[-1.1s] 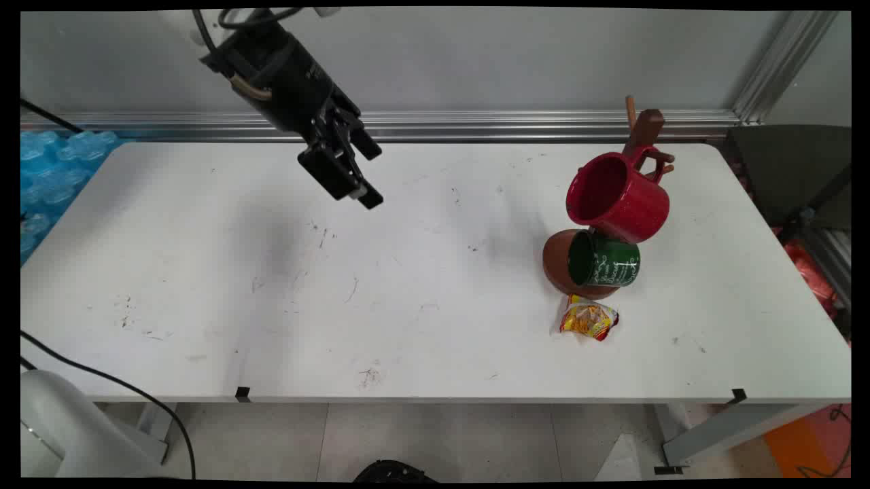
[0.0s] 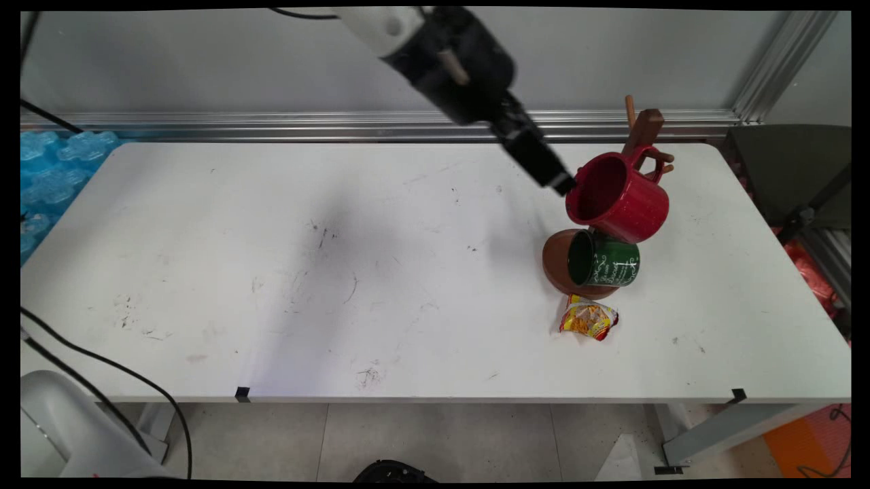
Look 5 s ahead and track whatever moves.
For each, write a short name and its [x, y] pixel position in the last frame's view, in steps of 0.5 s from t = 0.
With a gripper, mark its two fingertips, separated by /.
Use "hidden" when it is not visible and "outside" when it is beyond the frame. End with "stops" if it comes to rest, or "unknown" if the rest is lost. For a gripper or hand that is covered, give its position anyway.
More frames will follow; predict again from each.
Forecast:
red mug: [618, 196] [618, 196] [619, 196] [619, 196] [620, 196] [622, 195] [637, 202] [654, 219] [594, 224] [509, 194] [420, 159]
black robot gripper: [568, 190]/[561, 182] [619, 204]/[599, 192] [649, 212]/[622, 200] [647, 213]/[623, 203] [644, 213]/[625, 206] [645, 212]/[629, 207] [662, 219]/[645, 213] [679, 239]/[661, 231] [611, 245]/[598, 235] [518, 217]/[509, 204] [420, 184]/[416, 168]

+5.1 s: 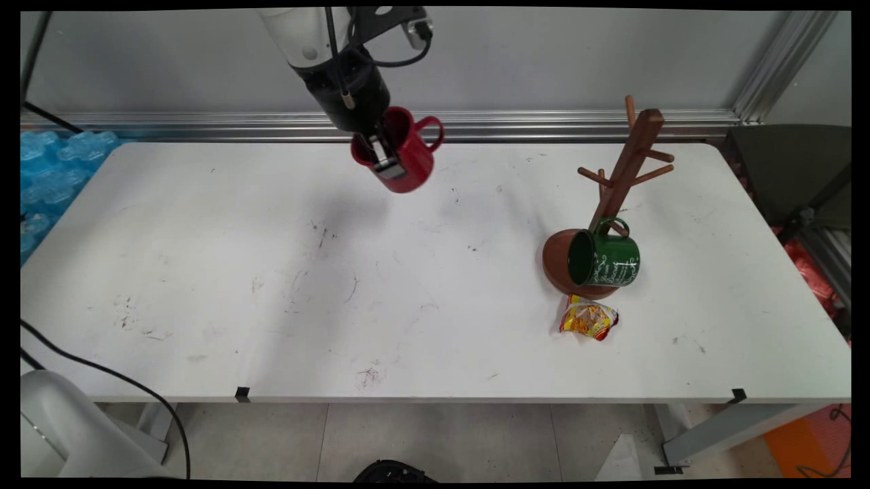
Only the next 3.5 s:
red mug: [397, 149] [384, 162] [371, 175] [363, 186] [361, 194] stops
black robot gripper: [394, 175]/[391, 159] [377, 184]/[377, 169] [360, 194]/[362, 178] [347, 202]/[352, 187] [343, 210]/[350, 193] [341, 217]/[351, 196] [341, 223]/[354, 194] [341, 227]/[356, 193]

